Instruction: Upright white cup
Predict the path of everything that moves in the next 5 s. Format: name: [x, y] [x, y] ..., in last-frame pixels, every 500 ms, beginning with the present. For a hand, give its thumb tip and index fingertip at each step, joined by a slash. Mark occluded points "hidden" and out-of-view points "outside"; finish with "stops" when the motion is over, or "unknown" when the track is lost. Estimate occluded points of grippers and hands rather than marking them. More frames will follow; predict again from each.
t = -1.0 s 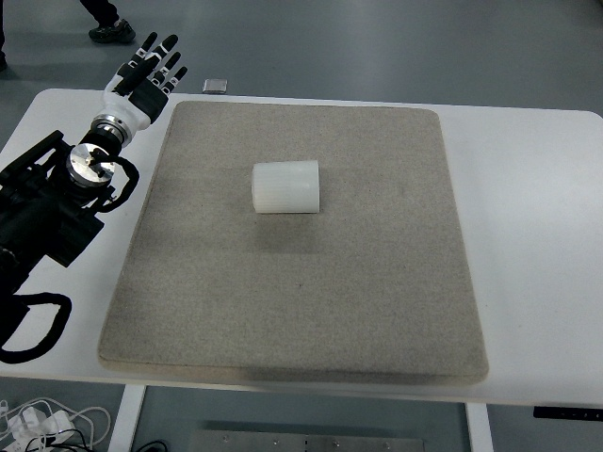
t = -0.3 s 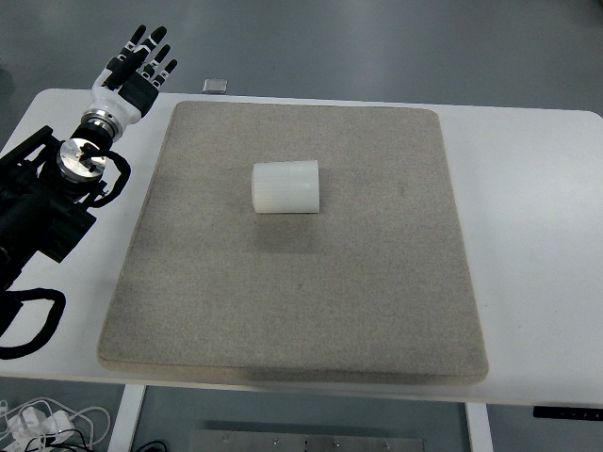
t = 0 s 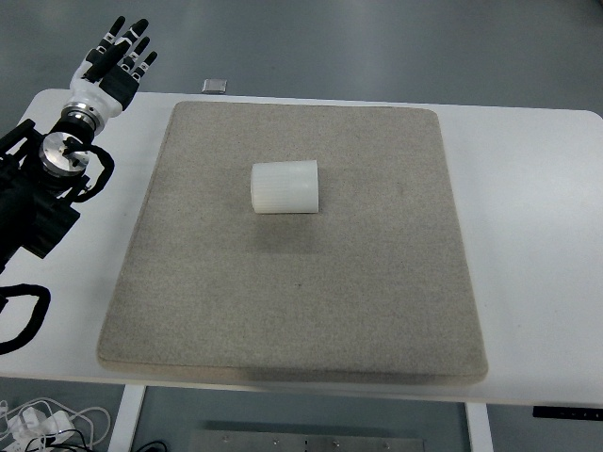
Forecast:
white cup: [286, 187] [286, 187] [286, 187] [286, 187] [286, 187] [286, 187] [286, 187] [285, 191] [288, 173] [291, 133] [273, 114]
black and white robot hand: [145, 21]/[122, 17] [180, 24]/[154, 0] [259, 95]/[267, 22] [264, 149]/[300, 83] [280, 184]/[323, 128] [289, 201]/[331, 151] [288, 209]/[329, 161] [287, 216]/[327, 174] [294, 198]/[329, 155] [299, 153]/[325, 103] [280, 126]/[294, 71]

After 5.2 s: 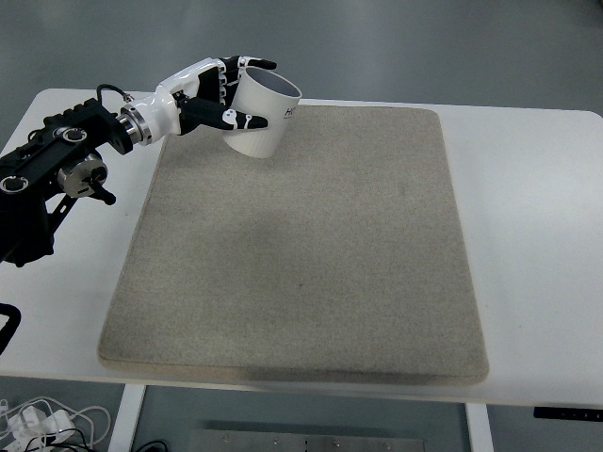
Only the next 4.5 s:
white cup: [262, 112] [237, 104] [239, 127] [255, 156] [255, 164] [250, 166] [242, 170] stops
black and white robot hand: [267, 122]/[276, 66] [241, 118]/[241, 55] [246, 140]/[240, 79] [262, 169]/[259, 111] [263, 175]/[256, 114] [258, 166]/[246, 96] [244, 122]/[225, 50] [230, 71]/[201, 0] outside [159, 11]/[129, 4]

